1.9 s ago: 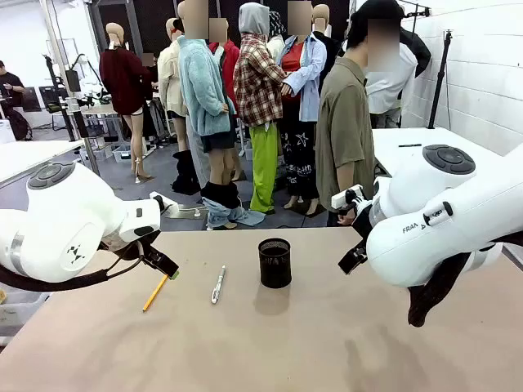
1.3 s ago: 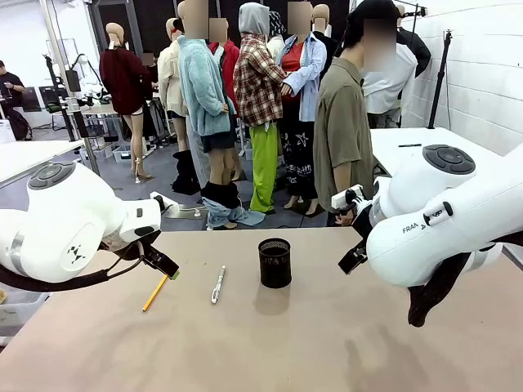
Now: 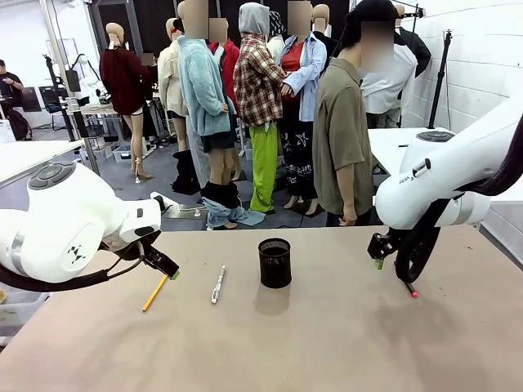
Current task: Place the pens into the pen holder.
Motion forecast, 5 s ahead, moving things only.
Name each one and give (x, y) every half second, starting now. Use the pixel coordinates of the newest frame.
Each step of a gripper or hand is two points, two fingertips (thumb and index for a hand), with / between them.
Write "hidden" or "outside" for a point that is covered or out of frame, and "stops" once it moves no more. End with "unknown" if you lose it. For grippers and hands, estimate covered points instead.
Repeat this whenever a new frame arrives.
black pen with red end: (405, 279) (405, 279) (405, 279) (404, 278) (381, 262) (357, 245) (333, 228) (309, 211) (294, 205) (275, 208) (268, 215)
hand on the right: outside outside (401, 136)/(409, 134) (403, 146)/(410, 145) outside outside outside (387, 123)/(391, 120) outside outside outside
robot's right gripper: (412, 263)/(378, 267) (419, 273)/(385, 274) (417, 279)/(389, 280) (408, 281)/(398, 282) (402, 282)/(398, 282) (371, 256)/(367, 257) (328, 225)/(326, 227) (308, 214)/(307, 215) (296, 206)/(295, 207) (275, 210)/(274, 212) (267, 217)/(266, 219)

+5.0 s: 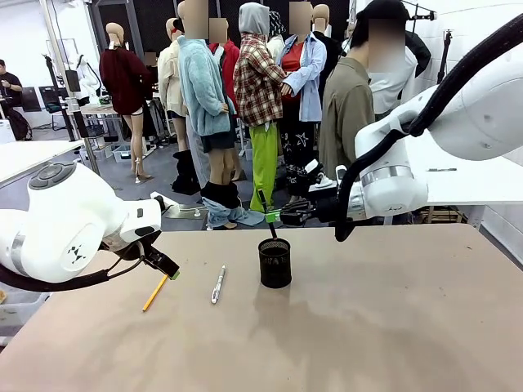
black pen with red end: (268, 215) (269, 224) (269, 261) stops
yellow pencil with white eraser: hidden hidden hidden (384, 126) (391, 124) (393, 123) (394, 119) (391, 125) (390, 127) (388, 128) (372, 135)
blue and black pen: hidden hidden hidden hidden (392, 122) (394, 122) (393, 120) (391, 122) (391, 125) (390, 127) (374, 133)
hand on the left: outside outside outside outside (409, 153)/(415, 158) (394, 124)/(400, 126) (391, 126)/(396, 127) (391, 122)/(400, 129) (391, 121)/(400, 127) (392, 120)/(399, 124) (379, 123)/(386, 128)
hand on the right: outside (384, 125)/(392, 122) (384, 124)/(392, 120) (387, 125)/(395, 122) (389, 125)/(397, 124) (390, 123)/(398, 122) (388, 124)/(395, 122) (387, 126)/(394, 126) (383, 133)/(385, 135) (380, 140)/(377, 145) (373, 144)/(370, 150)
robot's left gripper: (175, 276)/(151, 260) (175, 276)/(151, 260) (175, 276)/(151, 260) (175, 276)/(151, 260) (175, 276)/(151, 260) (175, 276)/(151, 260) (175, 276)/(151, 260) (172, 277)/(147, 262) (171, 274)/(143, 264) (174, 275)/(147, 265) (172, 279)/(143, 274)
robot's right gripper: (267, 217)/(266, 219) (268, 226)/(267, 228) (274, 222)/(271, 229) (320, 200)/(309, 211) (386, 205)/(363, 208) (447, 250)/(413, 247) (445, 234)/(406, 229) stops

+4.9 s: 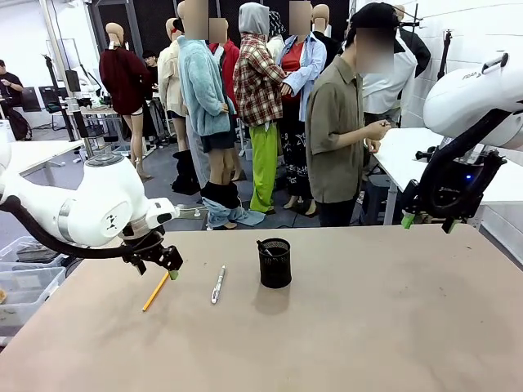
yellow pencil: (159, 288) (159, 288) (159, 288) (159, 288) (159, 288) (159, 288) (160, 283) (169, 263) (181, 245) (199, 229) (216, 214)
yellow pencil with white eraser: (377, 134) (355, 139) (328, 147) (304, 156) (291, 161) (274, 169) (264, 177) (267, 176) (269, 180) (271, 194) (274, 207)
blue and black pen: (378, 132) (355, 136) (328, 145) (305, 154) (293, 158) (276, 166) (267, 173) (269, 173) (271, 177) (274, 190) (276, 203)
hand on the left: (384, 121)/(391, 126) (359, 131)/(366, 136) (329, 141)/(335, 148) (303, 148)/(308, 156) (290, 151)/(296, 161) (273, 158)/(280, 169) (263, 165)/(271, 176) (264, 164)/(273, 176) (268, 169)/(274, 181) (273, 182)/(275, 194) (279, 195)/(276, 208)
hand on the right: (373, 144)/(370, 150) outside outside outside (366, 223)/(369, 231) (351, 224)/(354, 232) (343, 224)/(346, 232) (348, 224)/(351, 232) (352, 224)/(354, 232) (355, 224)/(358, 232) (358, 224)/(361, 233)
robot's left gripper: (174, 277)/(144, 272) (168, 288)/(140, 280) (171, 290)/(143, 283) (169, 289)/(147, 283) (170, 289)/(148, 284) (165, 289)/(152, 286) (159, 288)/(157, 287) (163, 277)/(161, 277) (193, 234)/(192, 234) (229, 204)/(229, 203) (226, 212)/(225, 212)

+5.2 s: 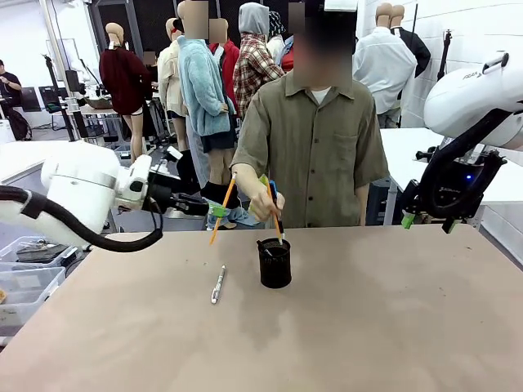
yellow pencil: (223, 208) (192, 202) (161, 196) (153, 185) (204, 172) (253, 185) (261, 187) (269, 198) (279, 208) (279, 214) (284, 239)
yellow pencil with white eraser: (275, 212) (276, 228) (277, 244) (278, 257) stops
blue and black pen: (277, 208) (278, 227) (279, 246) (279, 261) stops
hand on the left: (281, 200)/(276, 213) (279, 192)/(277, 202) (277, 183)/(277, 190) (276, 195)/(275, 203) (249, 230)/(245, 236) (244, 230)/(240, 237) (247, 230)/(244, 237) (265, 229)/(261, 236) (272, 228)/(268, 235) (262, 227)/(258, 234) (261, 226)/(257, 234)
hand on the right: (360, 225)/(362, 233) (359, 225)/(361, 233) (358, 225)/(361, 233) (357, 225)/(360, 233) (348, 225)/(351, 233) (342, 225)/(345, 233) (345, 224)/(348, 233) (356, 224)/(359, 232) (359, 223)/(363, 231) (348, 223)/(352, 231) (346, 223)/(350, 231)
robot's left gripper: (222, 212)/(222, 212) (150, 205)/(150, 204) (109, 189)/(109, 189) (151, 192)/(152, 191) (204, 177)/(205, 176) (259, 191)/(259, 190) (260, 191)/(261, 191) (270, 204)/(270, 203) (280, 212)/(281, 212) (280, 221)/(281, 220) (276, 221)/(280, 215)

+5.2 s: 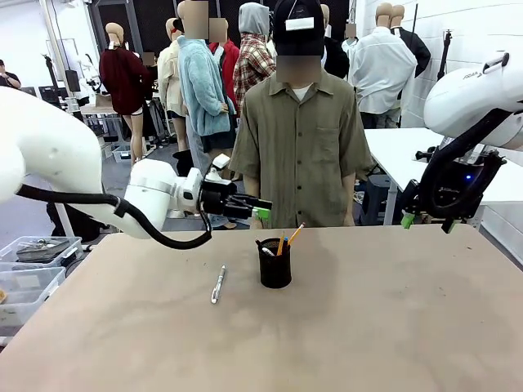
robot's left gripper: (270, 216)/(273, 208) (240, 198)/(230, 189) (230, 237)/(210, 232) (236, 228)/(213, 229) (232, 252)/(208, 252) (229, 270)/(204, 268) (231, 280)/(206, 278) (225, 282)/(205, 279) (218, 285)/(211, 284) stops

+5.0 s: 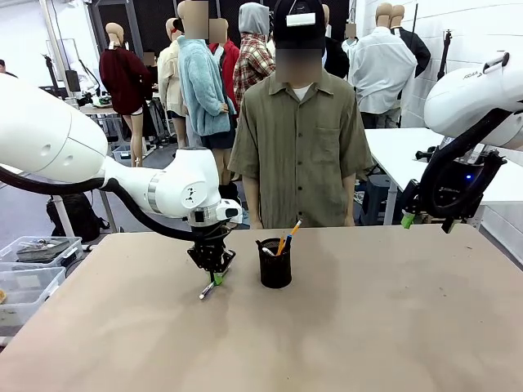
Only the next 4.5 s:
white pen: (216, 281) (232, 247) (250, 207) (258, 207) (266, 207) (273, 209) (279, 214) (283, 219) (283, 237) (280, 254)
robot's left gripper: (217, 283)/(214, 282) (231, 241)/(228, 240) (254, 208)/(251, 207) (264, 197)/(263, 196) (268, 206)/(267, 205) (273, 213)/(274, 211) (282, 215)/(283, 213) (285, 225)/(285, 223) (282, 229)/(283, 227) (275, 224)/(278, 218)

